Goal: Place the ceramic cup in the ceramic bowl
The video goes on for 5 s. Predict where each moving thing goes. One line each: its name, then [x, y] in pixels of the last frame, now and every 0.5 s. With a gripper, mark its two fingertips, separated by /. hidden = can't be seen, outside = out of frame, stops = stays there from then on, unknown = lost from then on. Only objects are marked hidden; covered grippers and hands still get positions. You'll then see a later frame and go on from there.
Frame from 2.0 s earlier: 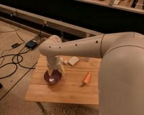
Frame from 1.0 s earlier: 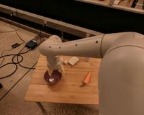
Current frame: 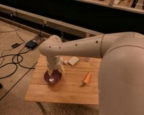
robot's right gripper: [50, 76]/[65, 74] [55, 73]/[69, 73] [65, 70]/[78, 71] [75, 68]/[89, 69] [82, 67]/[95, 64] [83, 62]/[95, 57] [84, 58]/[96, 55] [84, 59]/[97, 55] [84, 59]/[96, 55] [86, 57]/[97, 52] [87, 55]/[97, 49]

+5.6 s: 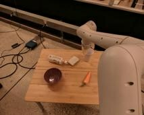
translucent white cup: [88, 55] [88, 55] [88, 55] [88, 55] [89, 54] [90, 53] [84, 52] [76, 56] [68, 61] [59, 66] [54, 69]
robot's right gripper: [84, 56]/[92, 49] [83, 56]/[91, 49] [82, 57]/[89, 51] [82, 59]/[89, 53] [85, 57]/[87, 56] [86, 54]/[86, 53] [79, 54]/[79, 54] [72, 59]/[72, 58] [65, 64]/[65, 63] [59, 69]/[59, 69] [54, 73]/[54, 72]

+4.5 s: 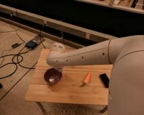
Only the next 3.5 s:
translucent white cup: [59, 66] [54, 69] [53, 72] [53, 73] stops
robot's right gripper: [59, 69]/[59, 69] [54, 73]/[54, 72] [53, 76]/[52, 75] [54, 81]/[51, 73] [55, 85]/[51, 70] [55, 85]/[52, 70] [57, 79]/[56, 63] [62, 69]/[67, 54]

